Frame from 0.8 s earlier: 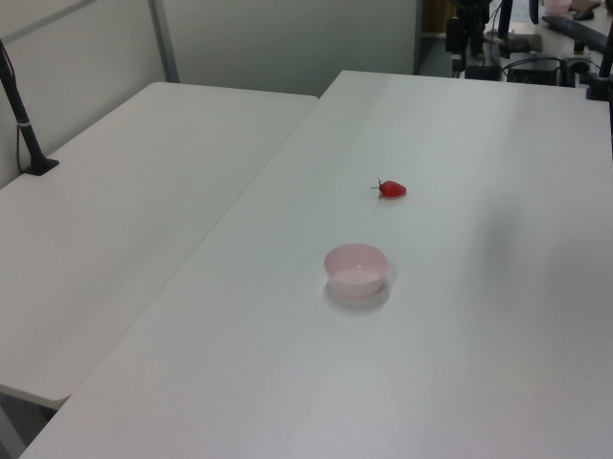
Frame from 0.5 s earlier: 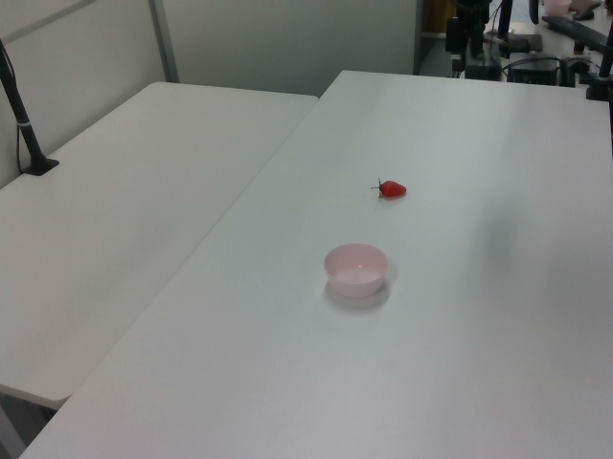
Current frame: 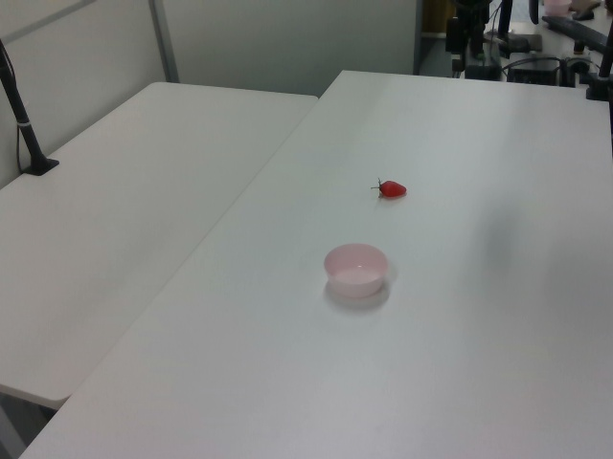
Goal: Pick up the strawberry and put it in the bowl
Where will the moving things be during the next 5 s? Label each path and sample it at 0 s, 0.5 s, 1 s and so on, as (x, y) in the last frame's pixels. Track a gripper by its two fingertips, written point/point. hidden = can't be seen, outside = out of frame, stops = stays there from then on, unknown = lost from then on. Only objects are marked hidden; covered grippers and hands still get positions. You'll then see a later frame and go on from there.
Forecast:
red strawberry: (392, 189) (392, 189) (392, 189) (392, 189) (392, 189) (392, 189) (392, 189) (392, 189) (392, 189) (391, 191) (378, 194)
gripper: (476, 52)/(459, 70) (475, 53)/(460, 71) (474, 54)/(460, 73) (474, 54)/(460, 73) (474, 54)/(460, 73) (474, 54)/(460, 73) (463, 59)/(451, 78) (425, 103)/(415, 123) (399, 150)/(392, 170) (389, 186)/(386, 199) (382, 186)/(379, 197)

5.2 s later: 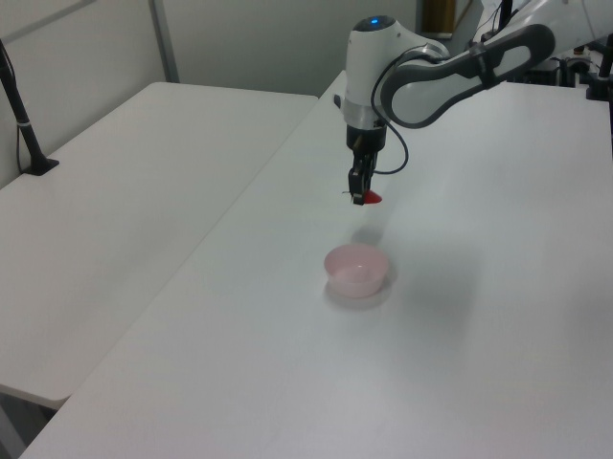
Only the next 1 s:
red strawberry: (367, 197) (355, 238) (358, 267)
gripper: (365, 192)/(359, 203) (351, 230)/(344, 244) (361, 210)/(347, 236)

